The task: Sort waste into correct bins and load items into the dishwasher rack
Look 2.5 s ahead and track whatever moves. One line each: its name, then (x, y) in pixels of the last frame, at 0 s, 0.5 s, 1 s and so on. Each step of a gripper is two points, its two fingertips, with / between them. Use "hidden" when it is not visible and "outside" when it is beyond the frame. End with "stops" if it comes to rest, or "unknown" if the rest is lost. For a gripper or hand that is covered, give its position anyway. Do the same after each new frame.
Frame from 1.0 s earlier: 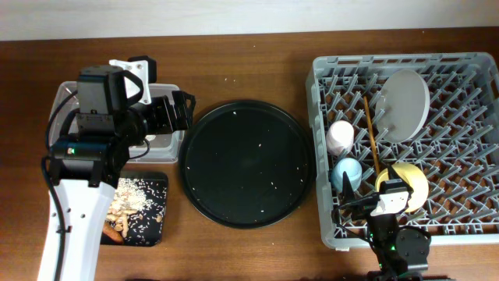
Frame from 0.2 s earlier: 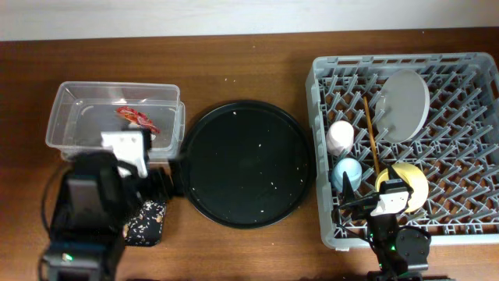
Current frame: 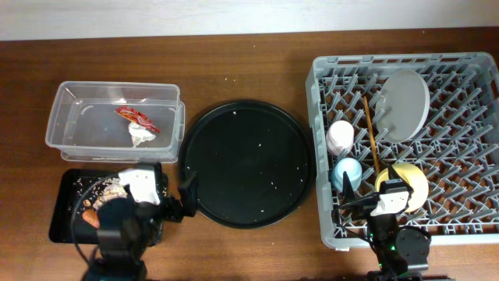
robot's left gripper: (160, 170)/(196, 174) (155, 170)/(192, 177) (141, 174)/(184, 182) (129, 175)/(173, 180) stops

